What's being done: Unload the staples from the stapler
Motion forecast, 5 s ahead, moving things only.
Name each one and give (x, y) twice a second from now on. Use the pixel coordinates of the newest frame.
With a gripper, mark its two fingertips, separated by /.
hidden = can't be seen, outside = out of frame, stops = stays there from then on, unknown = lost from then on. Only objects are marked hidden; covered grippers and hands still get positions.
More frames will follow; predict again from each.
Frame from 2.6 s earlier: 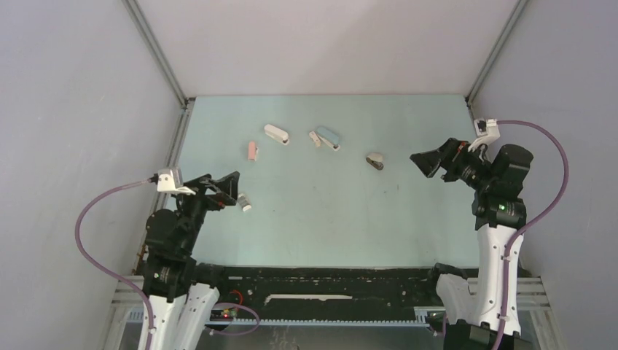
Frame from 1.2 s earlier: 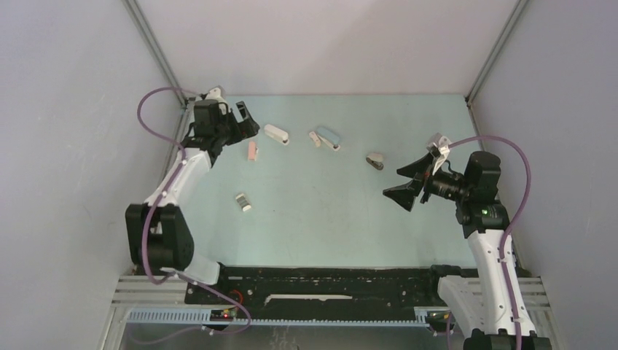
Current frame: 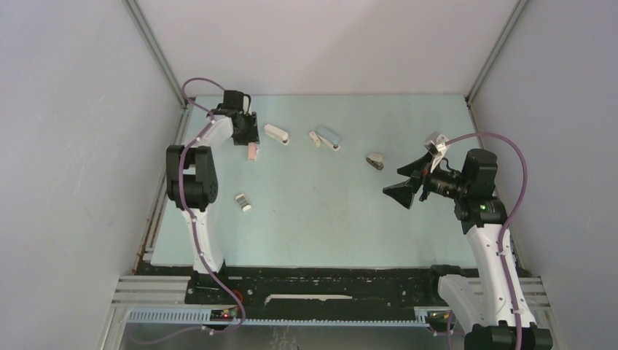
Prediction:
pink stapler: (253, 151) (254, 151) (266, 156) (290, 171) (315, 188) (312, 197) (308, 204) (313, 205) (317, 198) (301, 194) (288, 191)
robot's left gripper: (249, 144)/(259, 142) (251, 146)/(257, 146) (269, 141)/(274, 142) (291, 160)/(296, 162) (320, 177)/(325, 180) (329, 185)/(333, 189) (307, 198)/(312, 201) (323, 192)/(328, 195) (330, 186)/(335, 189) (308, 187)/(313, 190) (286, 181)/(291, 182)

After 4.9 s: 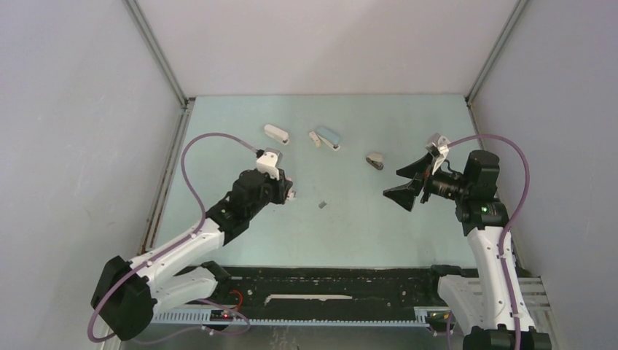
pink stapler: (288, 190) (290, 198) (293, 204) (291, 202) (271, 179) (251, 158) (248, 155) stops
robot's left gripper: (285, 180)/(290, 182) (288, 188)/(293, 190) (290, 199)/(295, 201) (293, 199)/(298, 201) (268, 172)/(274, 172) (245, 150)/(250, 149) (243, 149)/(248, 148) (239, 149)/(256, 143) (228, 126)/(253, 117) (223, 148)/(250, 151) (233, 154)/(258, 159)
robot's right gripper: (384, 191)/(396, 172) (384, 191)/(396, 172) (385, 190)/(397, 172) (385, 190)/(397, 172) (385, 190)/(397, 172) (385, 191)/(396, 173) (385, 191)/(396, 173) (386, 190)/(398, 172) (387, 190)/(399, 171) (375, 193)/(387, 170) (364, 170)/(378, 150)

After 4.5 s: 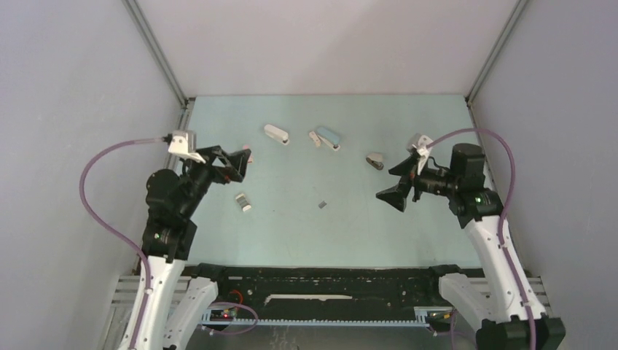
beige and grey stapler: (375, 161) (375, 161) (375, 161) (375, 161) (375, 161) (375, 161) (375, 161) (375, 161) (375, 161) (371, 165) (362, 177)
robot's left gripper: (222, 146)/(249, 149) (233, 154)/(258, 159) (235, 155)/(259, 160) (236, 155)/(260, 161) (236, 155)/(261, 161) (237, 155)/(261, 161) (238, 155)/(262, 161) stops
robot's right gripper: (376, 194)/(388, 172) (364, 170)/(378, 149) (363, 171)/(380, 156) (363, 166)/(383, 154) (360, 153)/(376, 145) (370, 153)/(383, 147) (371, 160)/(383, 154) (373, 160)/(382, 156) (376, 160)/(379, 158) (375, 165)/(379, 163) (371, 177)/(373, 175)

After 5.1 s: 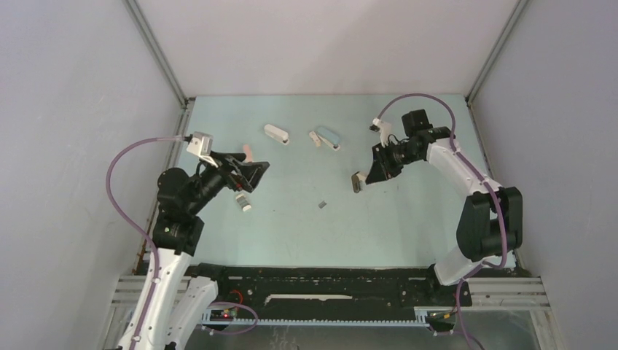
beige and grey stapler: (359, 181) (350, 182) (346, 184) (344, 185) (343, 185) (342, 186) (342, 186) (343, 185) (343, 185) (343, 186) (341, 198)
robot's left gripper: (247, 155)/(268, 162) (276, 177)/(290, 181) (291, 184)/(305, 187) (298, 184)/(310, 187) (304, 186)/(316, 189) (321, 187)/(330, 190) (335, 186)/(338, 188) (340, 189)/(342, 191) (341, 191)/(343, 193) (338, 192)/(339, 192) (328, 203)/(330, 205)
robot's right gripper: (368, 181)/(370, 179) (359, 182)/(360, 181) (355, 183)/(355, 182) (353, 184)/(353, 183) (352, 184)/(352, 183) (351, 184)/(352, 183) (351, 185)/(351, 184) (351, 185)/(351, 184) (351, 185)/(351, 184) (352, 185)/(353, 184) (353, 198)/(353, 197)

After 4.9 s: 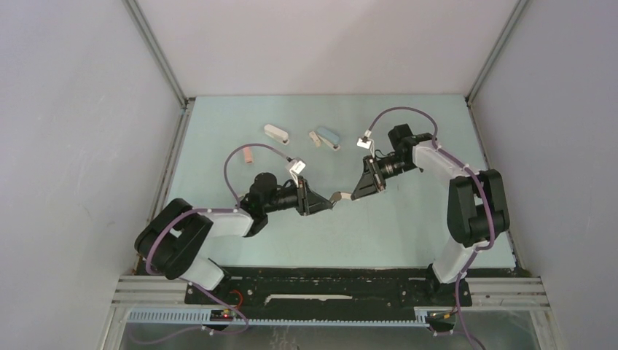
beige and grey stapler: (341, 197) (339, 202) (339, 205) (338, 206) (337, 206) (338, 204) (346, 195) (376, 172) (412, 154) (418, 148) (416, 147)
robot's left gripper: (329, 202)/(331, 203) (327, 205)/(329, 207) (326, 207)/(328, 209) (325, 208)/(327, 211) (325, 207)/(327, 210) (324, 201)/(332, 210) (298, 186)/(315, 197) (265, 183)/(288, 187) (261, 187)/(284, 191) stops
robot's right gripper: (353, 196)/(354, 195) (353, 202)/(353, 200) (353, 205)/(353, 203) (353, 206)/(353, 203) (351, 206)/(351, 203) (352, 204)/(352, 201) (357, 197)/(358, 195) (394, 162)/(397, 160) (425, 146)/(428, 144) (424, 147)/(427, 145) (417, 144)/(420, 143)

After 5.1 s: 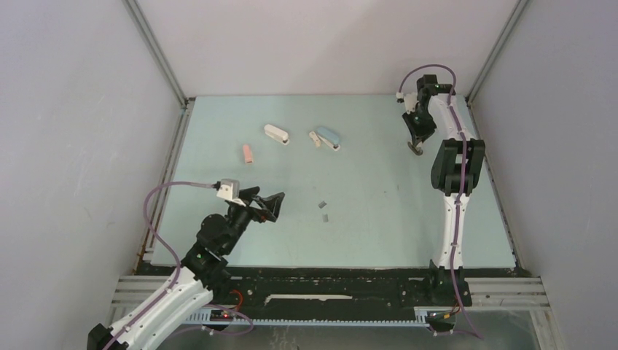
robot's left gripper: (259, 187)/(282, 192) (258, 186)/(281, 191) (262, 187)/(283, 191) (266, 191)/(287, 192) (258, 180)/(277, 175) (255, 160)/(273, 149) (249, 146)/(269, 130) (248, 132)/(268, 116) (262, 126)/(277, 111) (273, 139)/(283, 124) (275, 137)/(284, 125)
robot's right gripper: (416, 145)/(420, 143) (412, 151)/(423, 147) (409, 150)/(427, 142) (377, 175)/(388, 166) (367, 178)/(373, 167) (366, 179)/(372, 167) stops

